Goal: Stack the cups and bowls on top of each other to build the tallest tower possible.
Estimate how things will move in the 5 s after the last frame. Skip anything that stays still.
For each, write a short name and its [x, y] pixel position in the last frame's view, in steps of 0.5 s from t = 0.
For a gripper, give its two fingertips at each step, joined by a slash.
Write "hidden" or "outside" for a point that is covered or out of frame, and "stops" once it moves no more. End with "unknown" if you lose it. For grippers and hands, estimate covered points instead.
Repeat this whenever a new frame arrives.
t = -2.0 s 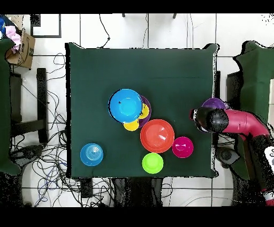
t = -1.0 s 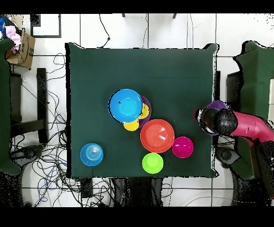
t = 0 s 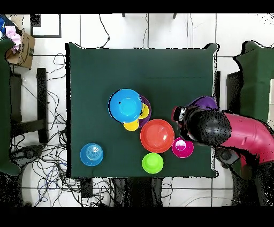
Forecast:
light purple bowl: [205, 116] [182, 107] [156, 109] [141, 117] [135, 121] [132, 122] [132, 119] [131, 115] [130, 113] [131, 110] [131, 108]
gripper: [186, 113]/[186, 113] [160, 103]/[160, 103] [136, 104]/[136, 104] [121, 110]/[121, 110] [117, 113]/[117, 113] [117, 115]/[117, 115] [120, 109]/[120, 109] [117, 106]/[117, 106] [117, 103]/[117, 103] [119, 101]/[119, 101] [116, 99]/[125, 103]

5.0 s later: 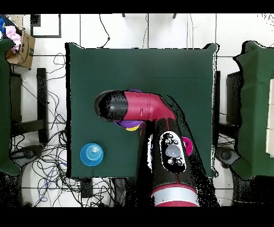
light purple bowl: [131, 108] [131, 104] [129, 97] [113, 62] [113, 49] stops
gripper: [116, 99]/[124, 103] [119, 95]/[127, 100] [119, 90]/[128, 95] [118, 87]/[127, 92] [118, 86]/[127, 92] [119, 88]/[128, 93] [124, 89]/[133, 94] [131, 89]/[139, 94] [132, 92]/[140, 96] [133, 93]/[140, 97] [133, 86]/[141, 90]

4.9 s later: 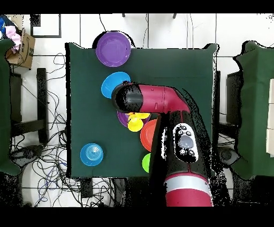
yellow cup: [143, 111] [143, 111] [143, 111] hidden hidden hidden [144, 108] [144, 107] [144, 103] [143, 102] [146, 104]
gripper: [133, 86]/[141, 90] [130, 84]/[139, 88] [125, 85]/[133, 89] [118, 90]/[126, 93] [118, 98]/[126, 101] [120, 102]/[128, 106] [119, 104]/[126, 108] [119, 105]/[126, 110] [120, 112]/[127, 117] [121, 119]/[128, 124] [124, 117]/[131, 123]

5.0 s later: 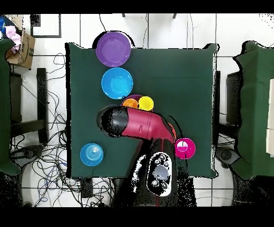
gripper: [124, 117]/[131, 123] [127, 119]/[134, 124] [129, 115]/[136, 120] [129, 111]/[136, 116] [137, 119]/[145, 126] [174, 129]/[181, 137] [193, 134]/[200, 140] [181, 137]/[189, 141] [164, 140]/[172, 142] [160, 143]/[168, 145] [158, 144]/[166, 146]

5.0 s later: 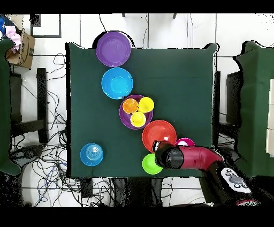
red bowl: [159, 137] [159, 137] [159, 137] [159, 137] [163, 138] [169, 141] stops
small magenta bowl: [185, 149] [185, 149] [185, 149] [185, 149] [188, 150] [194, 153] [196, 153] hidden hidden hidden hidden
gripper: [158, 144]/[166, 146] [168, 142]/[175, 145] [181, 141]/[189, 144] [177, 141]/[184, 145] [176, 144]/[182, 150] [185, 147]/[190, 153] [191, 145]/[197, 152] [199, 141]/[204, 148] [199, 141]/[204, 147] [195, 138]/[201, 144] [193, 139]/[198, 145]

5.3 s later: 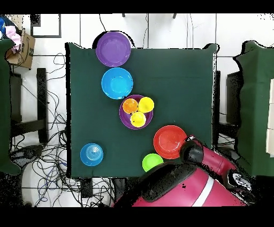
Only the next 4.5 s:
small magenta bowl: hidden [200, 150] hidden hidden hidden hidden [171, 118] [157, 112] [148, 109] [145, 107]
gripper: [194, 139]/[199, 146] [199, 142]/[199, 142] [201, 141]/[201, 141] [204, 135]/[204, 135] [201, 129]/[201, 129] [184, 116]/[184, 116] [167, 107]/[167, 107] [156, 102]/[156, 102] [144, 99]/[144, 99] [143, 95]/[143, 95]

